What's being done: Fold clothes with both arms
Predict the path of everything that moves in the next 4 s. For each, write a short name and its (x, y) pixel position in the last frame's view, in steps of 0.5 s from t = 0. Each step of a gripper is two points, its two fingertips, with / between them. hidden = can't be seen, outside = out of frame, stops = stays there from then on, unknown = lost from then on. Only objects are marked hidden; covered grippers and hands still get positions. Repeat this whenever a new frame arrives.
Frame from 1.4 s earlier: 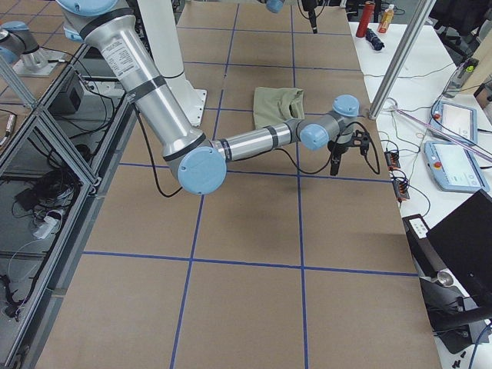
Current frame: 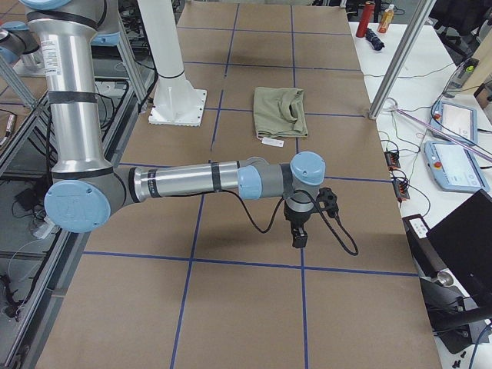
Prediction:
robot's right gripper: (288, 221)/(295, 245) (285, 228)/(288, 254) (272, 238)/(272, 266) (260, 235)/(258, 263) stops

